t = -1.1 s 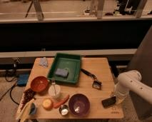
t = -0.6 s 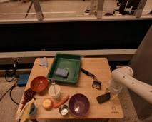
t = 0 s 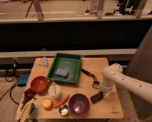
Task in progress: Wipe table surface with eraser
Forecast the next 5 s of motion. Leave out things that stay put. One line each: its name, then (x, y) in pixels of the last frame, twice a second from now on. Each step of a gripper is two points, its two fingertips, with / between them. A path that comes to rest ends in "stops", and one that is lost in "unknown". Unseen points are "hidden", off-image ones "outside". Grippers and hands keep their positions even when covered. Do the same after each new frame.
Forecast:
black rectangular eraser: (98, 97) (101, 100) (104, 103) (107, 104) (106, 100) (103, 98) (98, 98) (100, 101) (106, 105) (109, 104) (105, 100)
robot's right gripper: (101, 95)/(100, 94) (102, 98)/(101, 97) (105, 102)/(104, 102) (112, 103)/(111, 102) (112, 98)/(111, 97) (108, 94)/(107, 93) (100, 95)/(99, 94) (102, 100)/(102, 99) (111, 103)/(110, 102) (114, 103)/(113, 102) (110, 97)/(109, 97)

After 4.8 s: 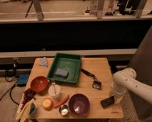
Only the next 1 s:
black rectangular eraser: (108, 102) (100, 97) (96, 97)
robot's right gripper: (113, 100)/(112, 99) (104, 95)/(103, 94) (99, 94)/(98, 93)

